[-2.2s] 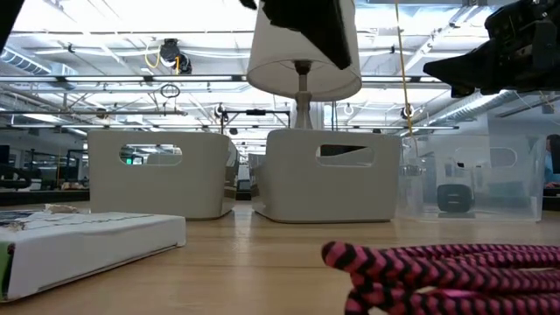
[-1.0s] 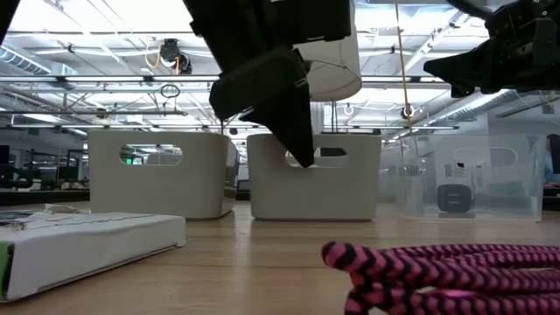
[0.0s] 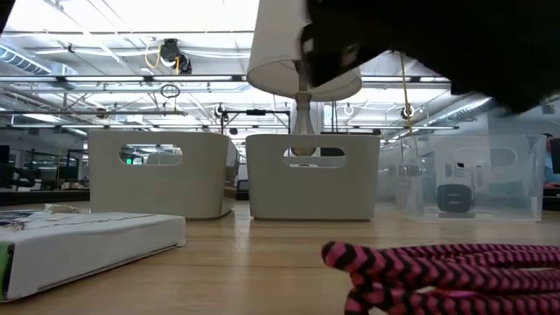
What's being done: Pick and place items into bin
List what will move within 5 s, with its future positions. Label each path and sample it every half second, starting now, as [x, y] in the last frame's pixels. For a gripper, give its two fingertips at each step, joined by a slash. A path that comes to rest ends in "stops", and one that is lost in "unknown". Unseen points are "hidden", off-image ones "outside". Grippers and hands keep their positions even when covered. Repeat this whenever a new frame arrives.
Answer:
pink and black braided cable: [464, 282] [464, 282] [453, 283] [441, 275] [418, 241] [404, 238] [405, 237] [401, 226] [360, 185] [318, 144] [297, 127]
robot's left gripper: [556, 92]/outside [545, 180]/outside [477, 268]/outside [413, 291]/[443, 313] [383, 235]/[391, 241] [400, 195]/[430, 200] [367, 252]/[386, 289] [391, 261]/[391, 264] outside [293, 70]/[291, 71] [294, 131]/[293, 133]

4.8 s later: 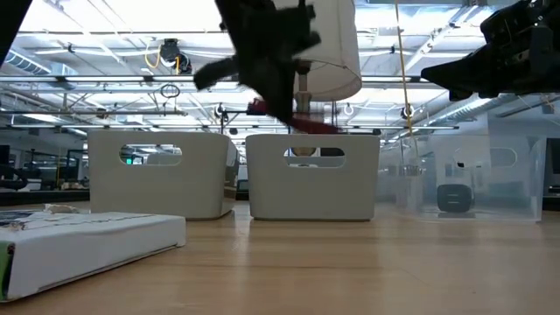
pink and black braided cable: [293, 120] [303, 139] [313, 157] [315, 155] [316, 154] [315, 184] stops
robot's left gripper: [292, 115]/[291, 116] [309, 129]/[308, 130] [306, 153]/[305, 155] [310, 154]/[309, 155] [311, 154]/[308, 155] [315, 151]/[308, 156] [303, 42]/[298, 45] [195, 41]/[195, 41] [174, 47]/[174, 47] [150, 84]/[150, 84] [150, 82]/[150, 82]
robot's right gripper: [430, 72]/[430, 72] [430, 65]/[430, 65] [430, 65]/[430, 65] [430, 65]/[430, 65] [430, 65]/[430, 65] [430, 65]/[430, 65] [430, 64]/[430, 64] [430, 64]/[430, 64] [430, 65]/[430, 65] [430, 62]/[430, 62] [429, 58]/[429, 58]

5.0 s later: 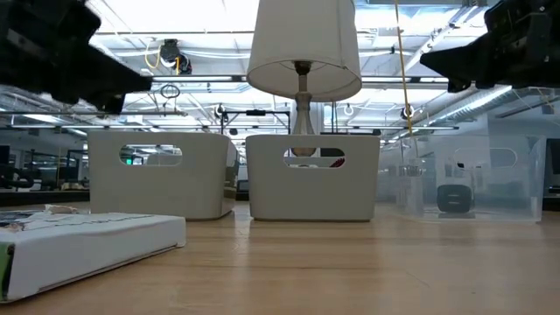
flat white box with green edge: [74, 245] [74, 245] [74, 245] [74, 245] [73, 248] [67, 238] [139, 49] [186, 46] [195, 97] [189, 117] [177, 138]
robot's left gripper: [150, 82]/[150, 82] [160, 25]/[158, 23] [133, 122]/[95, 107] [135, 187]/[90, 180] [111, 250]/[55, 259] [84, 252]/[79, 253] [195, 37]/[194, 37] [191, 48]/[191, 47] [183, 120]/[184, 120] [183, 131]/[184, 131] [165, 151]/[166, 150]

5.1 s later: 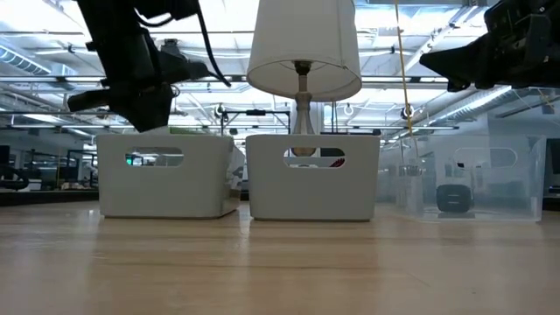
flat white box with green edge: [175, 143] [171, 155] [175, 122] [181, 82] [185, 118] [180, 150] [176, 174] [175, 183] hidden hidden hidden
robot's left gripper: [166, 152]/[166, 152] [167, 157]/[168, 157] [185, 131]/[185, 131] [208, 77]/[207, 77] [215, 106]/[215, 106] [212, 138]/[212, 138] [209, 173]/[208, 174] [214, 178]/[212, 179] [228, 146]/[211, 155] outside [10, 96]/outside

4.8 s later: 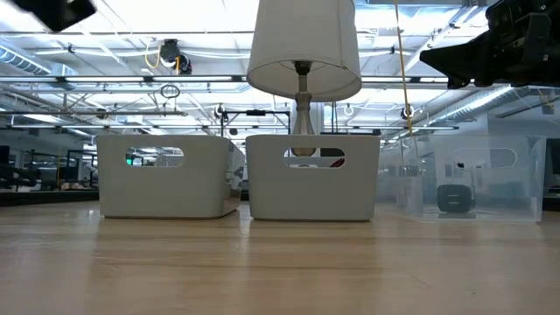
white printed box: hidden hidden hidden hidden hidden hidden hidden [181, 88] [185, 129] [182, 153] [182, 164]
robot's left gripper: [68, 22]/outside outside outside outside outside outside [137, 72]/[137, 72] [209, 76]/[208, 77] [218, 123]/[217, 123] [216, 140]/[214, 140] [219, 152]/[218, 152]

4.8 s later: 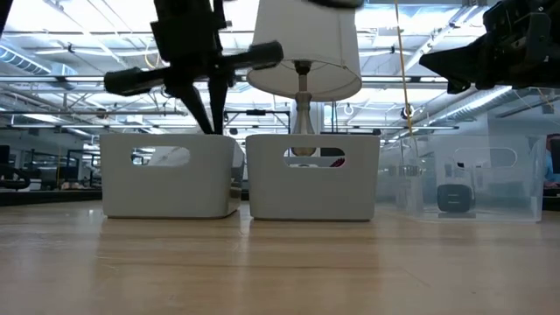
robot's left gripper: [222, 146]/[220, 146] [220, 158]/[217, 159] [226, 156]/[210, 159] [223, 78]/[196, 92] outside outside outside outside outside outside outside

